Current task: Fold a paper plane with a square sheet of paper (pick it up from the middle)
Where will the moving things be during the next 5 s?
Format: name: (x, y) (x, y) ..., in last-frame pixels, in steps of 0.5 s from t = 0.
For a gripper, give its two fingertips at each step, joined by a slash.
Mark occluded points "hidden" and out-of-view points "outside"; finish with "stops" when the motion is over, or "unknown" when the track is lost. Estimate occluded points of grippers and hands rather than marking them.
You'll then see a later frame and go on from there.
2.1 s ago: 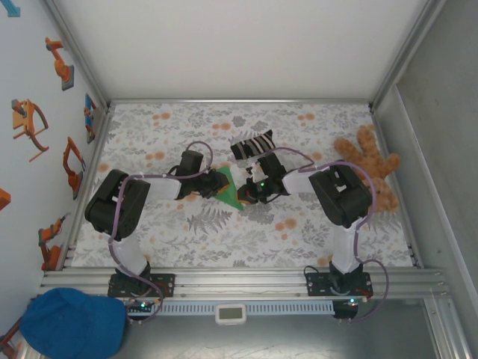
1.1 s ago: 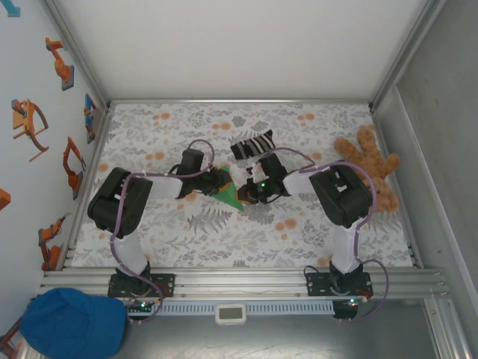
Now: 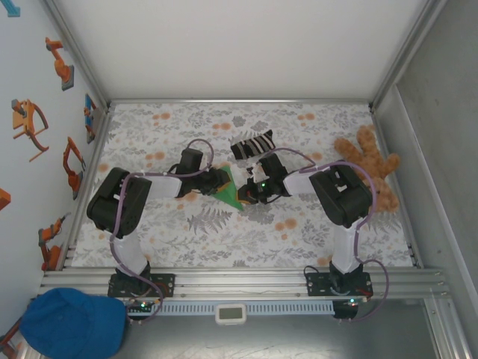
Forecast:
robot's right gripper: (236, 200)/(236, 200) (236, 200)/(236, 200) (236, 200)/(236, 200) (236, 200)/(236, 200) (236, 200)/(236, 200) (247, 202)/(252, 205) (233, 191)/(234, 191) (233, 198)/(234, 198) (234, 201)/(235, 201) (235, 203)/(236, 203) (239, 209)/(240, 209)

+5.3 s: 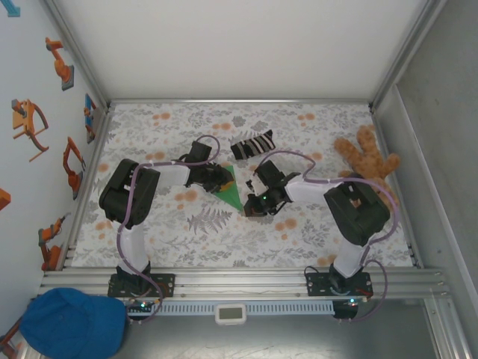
robot's left gripper: (229, 186)/(233, 184) (230, 187)/(233, 184) (229, 187)/(232, 184) (229, 187)/(232, 184) (230, 186)/(233, 184) (230, 186)/(233, 184) (223, 176)/(228, 173) (216, 171)/(221, 168) (202, 157)/(206, 154) (228, 184)/(231, 182) (232, 192)/(234, 191)
robot's right gripper: (245, 215)/(245, 215) (232, 196)/(232, 196) (232, 201)/(232, 201) (247, 218)/(247, 218) (232, 195)/(232, 195) (234, 202)/(234, 202) stops

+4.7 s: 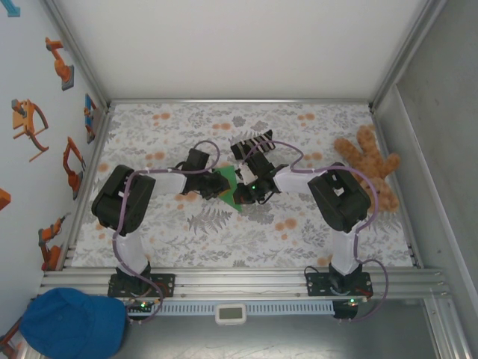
green folded paper: (225, 187) (225, 187) (225, 187) (226, 188) (227, 188) (227, 188) (225, 180) (222, 169) (219, 158) (219, 154) (219, 152)
robot's left gripper: (229, 191)/(231, 190) (231, 191)/(233, 190) (213, 168)/(215, 167) (207, 148)/(209, 147) (227, 181)/(229, 180) (225, 183)/(228, 180) (206, 184)/(211, 179) (201, 180)/(208, 174) (218, 158)/(224, 152) (221, 152)/(223, 149) (221, 152)/(223, 150)
robot's right gripper: (235, 203)/(235, 203) (235, 203)/(235, 203) (235, 203)/(235, 203) (236, 204)/(236, 204) (229, 190)/(229, 190) (239, 184)/(243, 185) (231, 182)/(234, 183) (231, 172)/(231, 172) (226, 150)/(226, 150) (226, 147)/(226, 147) (226, 145)/(226, 145)

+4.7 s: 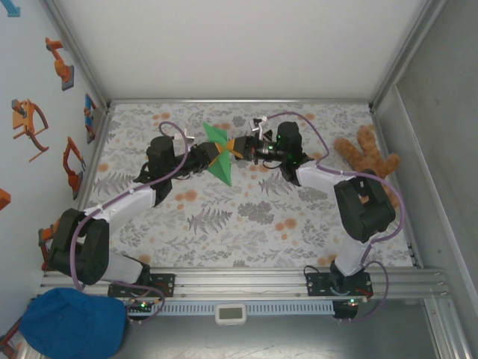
green folded paper: (219, 153) (219, 151) (217, 153) (199, 167) (176, 170) (162, 170) hidden hidden hidden (193, 185) (195, 184)
robot's left gripper: (221, 153)/(223, 151) (221, 151)/(222, 150) (219, 151)/(219, 150) (205, 159)/(206, 159) (180, 173)/(181, 173) (176, 172)/(177, 172) (188, 181)/(188, 181) (197, 184)/(203, 188) (218, 186)/(234, 187) (193, 190)/(209, 183) (188, 187)/(204, 180)
robot's right gripper: (226, 146)/(226, 146) (227, 145)/(227, 145) (233, 144)/(234, 146) (252, 151)/(255, 155) (280, 158)/(286, 160) (288, 159)/(294, 160) (289, 159)/(295, 161) (286, 162)/(292, 163) (283, 162)/(290, 165) (276, 161)/(285, 164) (271, 161)/(280, 165)

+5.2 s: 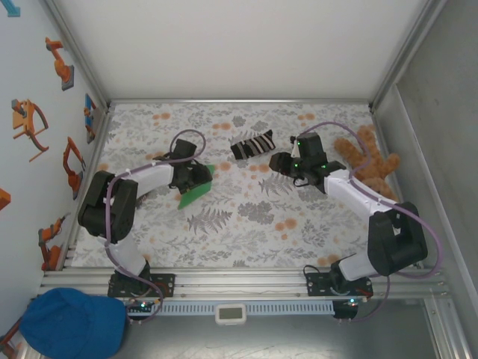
green folded paper: (196, 184) (208, 187) (221, 190) (234, 194) (233, 193) (232, 193) (234, 192) (235, 191) (235, 191) (236, 190) (245, 185)
robot's left gripper: (192, 186)/(208, 180) (223, 197)/(237, 195) (223, 193)/(237, 189) (221, 201)/(232, 197) (222, 203)/(229, 199) (224, 201)/(230, 196) (225, 200)/(231, 195) (226, 200)/(231, 196) (226, 200)/(230, 196) (225, 200)/(230, 196) (232, 189)/(244, 188)
robot's right gripper: (271, 163)/(280, 166) (270, 165)/(278, 169) (262, 173)/(269, 176) (261, 172)/(268, 176) (255, 173)/(263, 178) (243, 189)/(251, 196) (243, 193)/(250, 200) (239, 196)/(245, 200) (240, 194)/(243, 197) (244, 195)/(244, 195) (250, 183)/(250, 184)

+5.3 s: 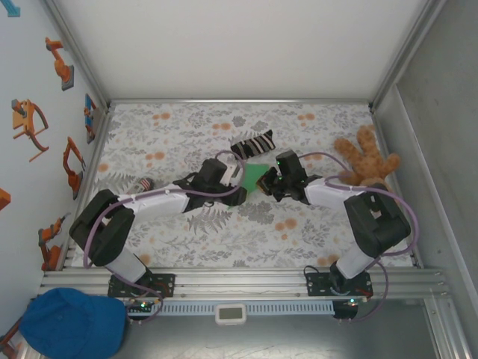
green folded paper: (250, 182) (255, 182) (257, 182) (257, 182) (258, 184) (259, 186) (259, 187) stops
robot's left gripper: (233, 190)/(245, 195) (240, 193)/(249, 203) (244, 192)/(250, 200) (247, 194)/(250, 199) (248, 198)/(249, 199) (249, 199)/(250, 200) (251, 203)/(252, 204) (253, 199)/(254, 199) (255, 202)/(256, 202) stops
robot's right gripper: (257, 185)/(257, 185) (260, 186)/(260, 187) (261, 186)/(261, 186) (261, 186)/(261, 187) (262, 178)/(268, 188) (270, 172)/(277, 183) (273, 175)/(280, 185) (275, 177)/(282, 185) (270, 182)/(278, 188) (266, 184)/(274, 190) (266, 183)/(273, 189)

